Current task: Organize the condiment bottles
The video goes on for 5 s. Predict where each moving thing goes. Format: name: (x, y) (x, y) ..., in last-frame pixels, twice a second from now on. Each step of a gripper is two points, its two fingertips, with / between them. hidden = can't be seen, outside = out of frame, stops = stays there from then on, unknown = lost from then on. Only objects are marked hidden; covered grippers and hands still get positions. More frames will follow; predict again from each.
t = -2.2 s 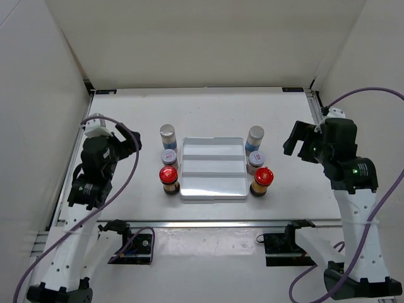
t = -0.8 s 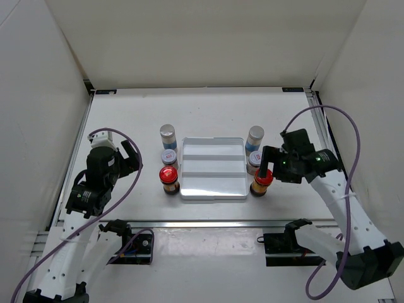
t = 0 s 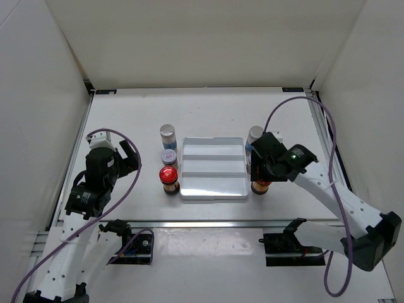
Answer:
red-lidded sauce jar: (261, 181) (239, 173) (234, 176) stops
red-lidded sauce jar: (169, 180) (169, 180) (169, 180) (169, 180) (169, 180) (171, 180) (173, 181) (171, 181) (169, 175) (173, 168) (190, 175)
robot's left gripper: (116, 163)/(137, 155) (116, 163)/(138, 155) (127, 163)/(148, 159) (153, 165)/(172, 166) (156, 170)/(175, 171) (163, 170)/(176, 171) (163, 169)/(172, 170) (161, 173)/(179, 176) (159, 176)/(175, 178) (163, 155)/(181, 157) (183, 173)/(200, 177)
robot's right gripper: (254, 177)/(272, 177) (230, 171)/(248, 169) (226, 175)/(243, 174) (231, 163)/(255, 163) (238, 163)/(263, 163) (246, 163)/(271, 164) (251, 165)/(276, 166) (251, 167)/(276, 168) (252, 169)/(277, 170) (254, 170)/(279, 171) (258, 171)/(284, 172)

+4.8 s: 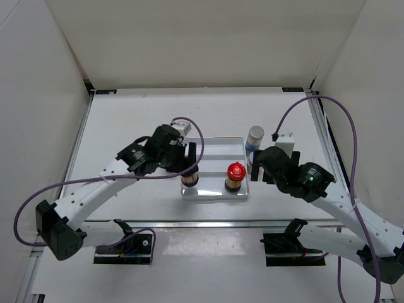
red-lidded sauce jar: (189, 172) (191, 178) stops
small white-lidded jar: (255, 162) (255, 162) (255, 162) (255, 162) (256, 157) (246, 156) (236, 157) (234, 159) stops
robot's left gripper: (180, 165)/(197, 168) (184, 174)/(201, 178) (185, 159)/(205, 165) (136, 157)/(159, 161) (135, 156)/(158, 159) (134, 156)/(157, 159) (135, 156)/(158, 159) (137, 157)/(159, 160) (136, 157)/(159, 160) (136, 157)/(159, 160) (143, 154)/(165, 158)
robot's right gripper: (255, 170)/(281, 171) (262, 172)/(287, 174) (258, 163)/(282, 166) (249, 159)/(271, 162) (251, 160)/(266, 161) (237, 144)/(252, 144) (229, 154)/(243, 153) (227, 155)/(241, 154) (228, 159)/(242, 158) (227, 161)/(243, 160) (241, 137)/(265, 136)

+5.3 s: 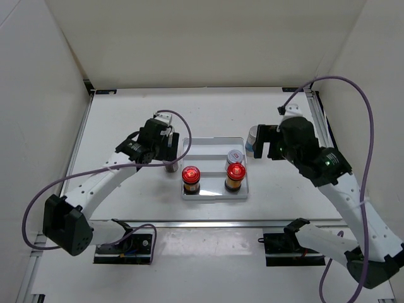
small white-lidded jar: (170, 160) (170, 160) (170, 160) hidden hidden (194, 149) (195, 160) stops
robot's left gripper: (151, 150)/(173, 154) (153, 151)/(173, 153) (157, 157)/(176, 158) (155, 158)/(169, 159) (176, 142)/(191, 146) (188, 144)/(202, 148) (189, 158)/(203, 162) (186, 160)/(202, 164) (172, 114)/(194, 121) (138, 133)/(162, 136) (136, 130)/(160, 132)
robot's right gripper: (254, 146)/(278, 145) (260, 157)/(285, 156) (260, 159)/(285, 157) (261, 164)/(286, 160) (266, 168)/(291, 165) (269, 169)/(295, 166) (270, 170)/(295, 167) (269, 171)/(295, 168) (259, 155)/(284, 154) (250, 129)/(273, 130) (248, 136)/(262, 137)

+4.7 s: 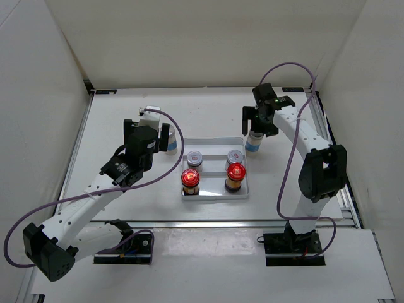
silver-capped blue-label shaker: (254, 140) (256, 136) (242, 137) (234, 141) stops
silver-capped blue-label shaker: (169, 139) (169, 139) (169, 139) (169, 139) (169, 139) (169, 139) (168, 139) (167, 138) (189, 123) (195, 134) (193, 140)
robot's left gripper: (136, 130)/(160, 133) (136, 129)/(160, 132) (136, 129)/(160, 132) (136, 130)/(160, 132) (138, 131)/(162, 134) (152, 129)/(174, 132) (158, 131)/(177, 132) (160, 129)/(174, 130) (180, 116)/(194, 118) (187, 124)/(201, 126) (186, 135)/(200, 138)
robot's right gripper: (246, 134)/(266, 135) (250, 132)/(265, 133) (235, 128)/(249, 127) (230, 139)/(243, 138) (233, 130)/(256, 129) (274, 158)/(300, 158) (280, 163)/(306, 165) (279, 162)/(306, 165) (278, 162)/(305, 164) stops

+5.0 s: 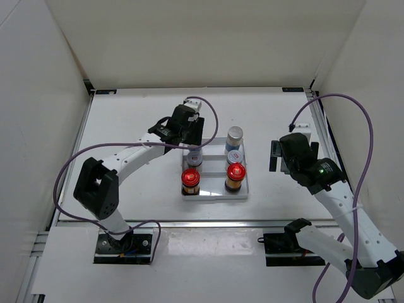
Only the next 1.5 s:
robot's left gripper: (186, 135)/(200, 138) (183, 129)/(203, 132) (139, 127)/(164, 130) (125, 148)/(149, 150)

